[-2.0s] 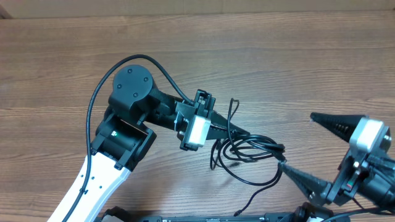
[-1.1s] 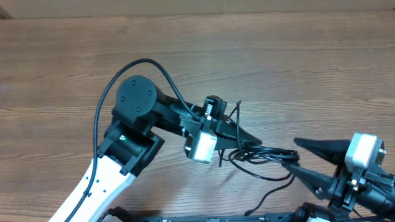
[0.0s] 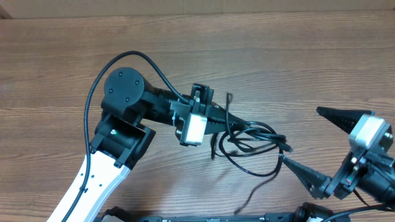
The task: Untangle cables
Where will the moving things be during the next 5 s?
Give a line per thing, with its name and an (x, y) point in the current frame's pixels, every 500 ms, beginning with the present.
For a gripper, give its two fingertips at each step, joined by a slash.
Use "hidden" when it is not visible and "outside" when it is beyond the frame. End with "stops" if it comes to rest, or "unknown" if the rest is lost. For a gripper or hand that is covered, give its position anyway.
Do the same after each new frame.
long black cable: (246, 139) (244, 137) (249, 140) (256, 141) (265, 132) (276, 124) (287, 117) (283, 104) (277, 99) (288, 110) (296, 116)
black USB cable: (259, 154) (259, 150) (269, 153) (274, 154) (283, 143) (295, 133) (314, 122) (307, 105) (300, 97) (314, 113) (324, 122)
thin black cable: (254, 141) (252, 141) (262, 143) (269, 142) (278, 131) (291, 122) (308, 113) (303, 97) (298, 92) (311, 106) (321, 115)
robot's left gripper: (249, 128)/(249, 128) (248, 130)/(248, 130) (256, 136)/(256, 137) (263, 141)/(262, 142) (269, 150)/(269, 150) (284, 108)/(284, 108) (304, 112)/(304, 112) (295, 97)/(295, 97) (283, 89)/(283, 90) (301, 110)/(301, 110) (311, 116)/(311, 116)
robot's right gripper: (284, 155)/(315, 110) (290, 142)/(324, 105) (289, 143)/(324, 107) (288, 145)/(321, 107) (289, 142)/(324, 107) (292, 137)/(322, 116) (297, 129)/(323, 117) (301, 127)/(326, 118) (318, 121)/(355, 126) (307, 124)/(328, 121) (307, 127)/(321, 124)

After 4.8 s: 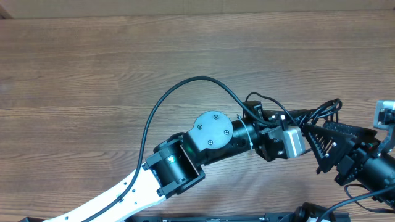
long black cable: (295, 116) (299, 116) (300, 115) (295, 113) (290, 104) (263, 60) (268, 79) (280, 103) (288, 105) (285, 96) (276, 88)
black USB cable: (322, 122) (326, 122) (328, 122) (318, 113) (307, 101) (280, 44) (286, 68) (304, 100) (309, 102) (302, 91) (293, 84)
thin black cable: (320, 115) (323, 115) (326, 115) (313, 108) (300, 99) (272, 48) (282, 68) (301, 97) (304, 98) (296, 90) (286, 84)
robot's left gripper: (307, 114)/(307, 114) (313, 115)/(313, 115) (315, 117)/(315, 117) (302, 94)/(302, 94) (291, 68)/(291, 68) (260, 38)/(260, 38) (277, 74)/(277, 74) (295, 96)/(295, 96) (301, 94)/(301, 94) (285, 61)/(286, 61) (284, 53)/(285, 53)
robot's right gripper: (306, 126)/(323, 123) (309, 126)/(318, 124) (312, 126)/(312, 126) (296, 145)/(296, 145) (290, 148)/(290, 148) (288, 150)/(288, 150) (277, 151)/(293, 135) (275, 148)/(292, 125) (273, 154)/(287, 131) (271, 165)/(282, 141) (270, 167)/(283, 141)

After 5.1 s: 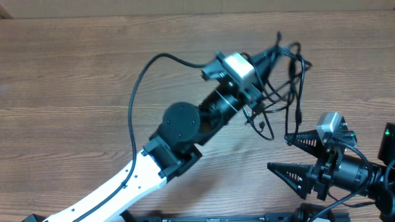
long black cable: (275, 86) (241, 49) (267, 94) (267, 96) (268, 98) (270, 101) (276, 105) (282, 110) (284, 112) (286, 113) (271, 96)
black USB cable: (291, 83) (262, 30) (283, 88) (284, 91) (286, 94) (288, 99) (294, 105) (299, 111) (301, 113) (305, 116) (291, 90)
thin black cable: (284, 83) (253, 32) (278, 91) (279, 93) (281, 95) (284, 98) (291, 103) (297, 108) (300, 110) (302, 110) (285, 89)
robot's left gripper: (276, 46)/(277, 46) (247, 23)/(248, 23) (276, 78)/(276, 78) (279, 86)/(279, 86) (280, 88)/(280, 89) (280, 90)/(280, 90) (292, 101)/(292, 102) (296, 103)/(296, 103) (300, 104)/(300, 105) (300, 100)/(300, 100) (282, 70)/(282, 70)
robot's right gripper: (270, 166)/(283, 140) (271, 167)/(289, 142) (277, 134)/(298, 119) (303, 105)/(327, 114) (294, 105)/(312, 110) (286, 115)/(294, 106) (286, 117)/(292, 108) (287, 115)/(291, 109) (288, 113)/(290, 110) stops

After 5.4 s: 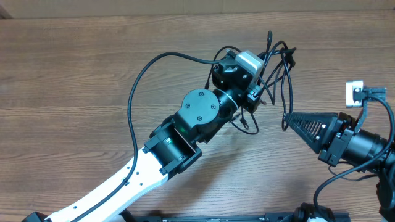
long black cable: (259, 83) (244, 70) (252, 78) (269, 93) (275, 100) (280, 107) (281, 110) (282, 107) (283, 104) (281, 96) (276, 90)
black USB cable: (281, 72) (261, 53) (270, 64) (290, 86) (298, 95) (303, 103) (304, 109) (305, 107) (307, 104) (303, 94) (297, 83)
thin black cable: (273, 74) (255, 58) (266, 69) (287, 90) (294, 98) (300, 107) (300, 110) (301, 107) (304, 105) (299, 94) (292, 84)
robot's left gripper: (265, 55)/(265, 55) (243, 39)/(243, 40) (272, 63)/(272, 63) (282, 78)/(282, 78) (296, 97)/(296, 97) (296, 98)/(296, 98) (298, 101)/(298, 102) (297, 100)/(297, 100) (298, 96)/(298, 96) (294, 86)/(294, 86) (271, 58)/(271, 58)
robot's right gripper: (286, 118)/(286, 118) (288, 136)/(288, 136) (283, 129)/(302, 124) (277, 137)/(289, 116) (280, 133)/(288, 112) (283, 125)/(288, 114) (286, 114)/(286, 114) (283, 120)/(287, 111) (285, 116)/(287, 113) (286, 115)/(286, 115) (282, 125)/(282, 125)

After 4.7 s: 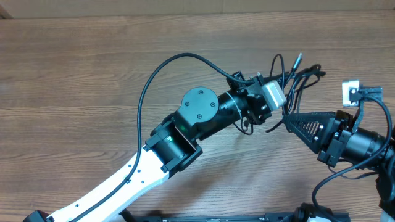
long black cable: (278, 91) (274, 88) (270, 86) (275, 95) (276, 99) (276, 94) (268, 86) (260, 79) (247, 70) (250, 74) (273, 91)
black USB cable: (297, 86) (296, 81) (294, 75) (304, 84) (306, 91) (304, 88) (287, 85) (278, 81) (269, 75) (271, 84) (286, 104)
thin black cable: (294, 86) (291, 82) (288, 78) (299, 85) (301, 91) (299, 88) (282, 78) (273, 72) (260, 59) (264, 65) (289, 90)
robot's left gripper: (286, 74)/(286, 74) (266, 54)/(266, 54) (280, 66)/(280, 66) (292, 81)/(292, 81) (295, 87)/(296, 87) (293, 82)/(293, 82) (276, 61)/(276, 61) (261, 49)/(261, 49) (243, 37)/(243, 37) (266, 51)/(266, 51) (280, 76)/(280, 76)
robot's right gripper: (284, 119)/(284, 119) (282, 126)/(283, 126) (281, 120)/(291, 107) (287, 108)/(293, 99) (288, 105)/(292, 100) (288, 101)/(288, 101) (282, 119)/(282, 119) (281, 129)/(281, 129) (285, 131)/(285, 131) (276, 131)/(297, 124) (289, 103)/(313, 106)

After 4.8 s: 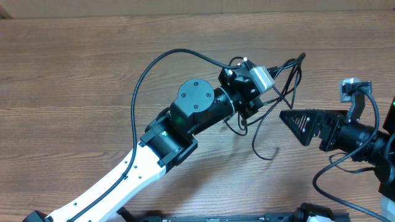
long black cable: (265, 90) (285, 93) (289, 96) (268, 78) (232, 61) (201, 65) (180, 83) (174, 90) (171, 94) (169, 97) (169, 97)
black USB cable: (280, 104) (295, 104) (304, 96) (284, 77) (272, 94) (264, 126) (254, 125) stops
thin black cable: (283, 88) (297, 93) (299, 95) (276, 81) (251, 96) (232, 125) (223, 125) stops
robot's left gripper: (276, 70)/(276, 71) (296, 89)/(296, 89) (297, 85)/(297, 85) (264, 53)/(264, 53) (204, 18)/(204, 18) (188, 11)/(189, 11) (169, 28)/(169, 28) (114, 63)/(140, 62) (131, 90)/(164, 92) (138, 94)/(170, 97) (139, 96)/(170, 98)
robot's right gripper: (283, 114)/(305, 113) (297, 96)/(325, 102) (300, 88)/(327, 98) (306, 92)/(336, 106) (316, 100)/(350, 114) (318, 105)/(352, 121) (294, 107)/(324, 110) (293, 105)/(323, 108) (267, 92)/(291, 95) (244, 104)/(266, 105) (238, 110)/(256, 109)

